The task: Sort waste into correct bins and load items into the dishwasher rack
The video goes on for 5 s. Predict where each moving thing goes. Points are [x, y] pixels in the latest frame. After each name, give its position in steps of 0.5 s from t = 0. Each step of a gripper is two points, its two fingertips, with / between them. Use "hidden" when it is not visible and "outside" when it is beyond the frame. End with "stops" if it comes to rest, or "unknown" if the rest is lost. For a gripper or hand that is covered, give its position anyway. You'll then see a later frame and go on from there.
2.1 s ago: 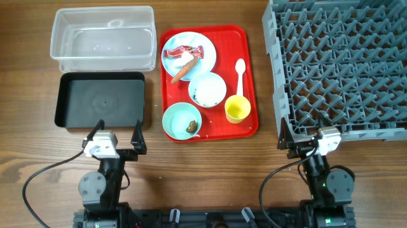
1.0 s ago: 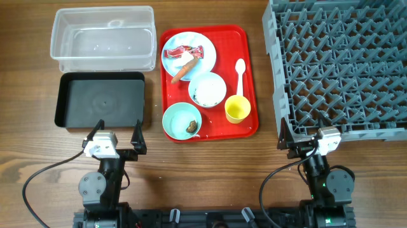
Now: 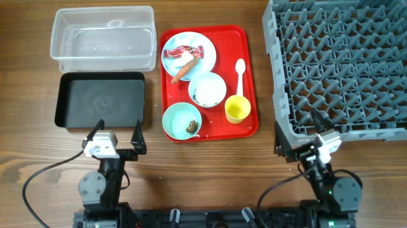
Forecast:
red candy wrapper: [184, 52] [184, 52] [184, 52] hidden [191, 46] hidden hidden [113, 47] stops
twisted white napkin: [184, 59] [184, 59] [184, 59] hidden hidden hidden [132, 57] [132, 60] [132, 60] hidden hidden
robot's left gripper: [104, 120]/[138, 121] [91, 91]/[129, 92] [158, 12]/[190, 18] [183, 39]/[208, 49] [194, 50]/[196, 51] [193, 22]/[193, 22] [111, 6]/[111, 6] [100, 13]/[129, 13] [117, 61]/[147, 50] [133, 64]/[147, 59] [141, 58]/[141, 58]
robot's right gripper: [276, 121]/[310, 108] [279, 89]/[315, 73] [272, 75]/[304, 69] [267, 76]/[297, 73] [267, 78]/[297, 75] stops

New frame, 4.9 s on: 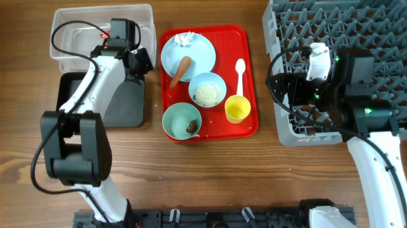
small crumpled white tissue: [184, 39] [184, 39] [184, 39] hidden hidden hidden hidden hidden [140, 103] [135, 110] [135, 110]
robot's left gripper: [142, 67]/[142, 67] [128, 29]/[131, 28] [137, 13]/[165, 12] [178, 30]/[199, 36] [185, 41]/[192, 44] [168, 15]/[168, 15] [105, 42]/[135, 35] [107, 43]/[143, 38] [130, 75]/[170, 79] [106, 80]/[143, 71] [116, 112]/[130, 100]
robot's right gripper: [267, 80]/[296, 79] [267, 82]/[296, 80] [267, 82]/[297, 80] [267, 83]/[296, 81] [267, 83]/[296, 81] [267, 83]/[296, 81] [267, 82]/[296, 82] [267, 83]/[296, 83] [267, 82]/[296, 82] [267, 88]/[296, 89] [270, 90]/[300, 91]

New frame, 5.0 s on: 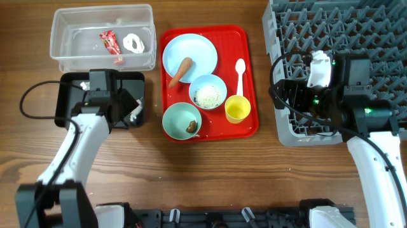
small crumpled white tissue: [135, 110] hidden [138, 85] [142, 31] [144, 34] stops
orange carrot: [181, 72] [181, 72] [181, 72] [181, 72] [181, 72] [181, 72] [181, 72] [182, 72] [151, 64] [124, 73] [112, 95]
robot's left gripper: [116, 112]/[130, 100] [131, 106]/[137, 101] [120, 54]/[120, 54] [111, 18]/[130, 14] [118, 17]/[149, 19] [177, 49]/[199, 64] [181, 64]/[195, 74] [187, 72]/[190, 74] [176, 46]/[179, 47] [85, 76]/[86, 73] [91, 109]/[92, 91]

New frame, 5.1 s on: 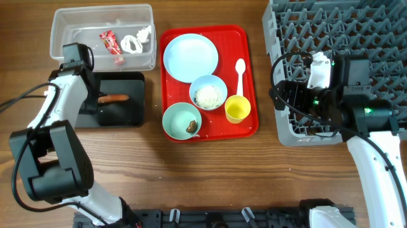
orange carrot: [111, 98] [111, 87] [110, 84] [110, 84] [110, 84] [110, 84] [110, 84] hidden [110, 84] stops
mint green bowl: [182, 121] [182, 121] [182, 121] hidden hidden hidden [105, 86] [127, 79] [161, 96] [174, 118] [174, 120]
brown food scrap: [191, 127] [191, 127] [191, 127] hidden hidden hidden hidden [90, 117] stops
robot's left gripper: [88, 110]/[92, 87] [144, 88]/[170, 87] [187, 126]/[201, 135] [191, 135]/[191, 135] [185, 112]/[185, 112] [108, 87]/[108, 87] [97, 82]/[97, 82] [113, 75]/[113, 75] [185, 105]/[185, 105] [186, 121]/[194, 124] [196, 100]/[212, 107]

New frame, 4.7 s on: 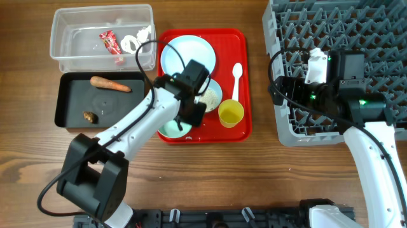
yellow cup: [231, 113] [231, 113] [229, 115] [218, 92] [213, 73] [215, 66] [218, 61] [219, 59] [224, 62] [259, 75] [293, 89]
robot's left gripper: [185, 117]/[198, 121] [207, 95]/[222, 102] [218, 107]/[224, 110] [211, 89]/[211, 89] [203, 68]/[203, 68] [205, 59]/[205, 59] [205, 60]/[206, 60] [206, 60]/[206, 60] [205, 59]/[205, 59] [204, 59]/[206, 60] [192, 59]/[199, 57]
robot's right gripper: [269, 87]/[299, 90] [269, 86]/[299, 88] [269, 87]/[299, 89] [265, 82]/[293, 83] [224, 76]/[233, 60] [214, 83]/[216, 65] [215, 78]/[216, 62] [220, 75]/[221, 59] [224, 69]/[225, 54] [242, 59]/[245, 48] [304, 63]/[323, 68]

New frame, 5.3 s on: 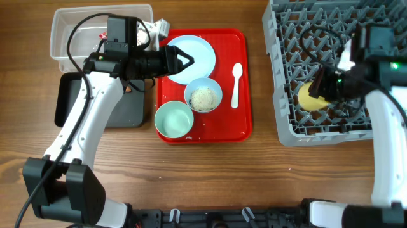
yellow cup: [314, 97] [310, 107] [310, 111] [309, 114] [305, 120] [305, 124] stops
light blue rice bowl: [203, 95] [203, 95] [203, 95] [203, 95] [203, 95] [203, 95] [203, 95] [203, 94] [180, 89] [136, 84] [114, 85]
robot's left gripper: [183, 63]/[192, 61] [179, 65]/[189, 64] [178, 66]/[189, 64] [178, 67]/[189, 65] [176, 68]/[187, 66] [180, 73]/[194, 74] [209, 97]/[218, 106] [215, 105]/[217, 108] [219, 92]/[219, 92] [135, 80]/[135, 80] [115, 75]/[115, 75]
robot's right gripper: [311, 91]/[331, 98] [304, 100]/[324, 107] [304, 104]/[324, 110] [305, 103]/[326, 108] [299, 107]/[326, 113] [274, 56]/[300, 60] [278, 58]/[305, 63] [279, 61]/[306, 66] [279, 62]/[307, 67] [279, 63]/[307, 67] [279, 65]/[307, 69]

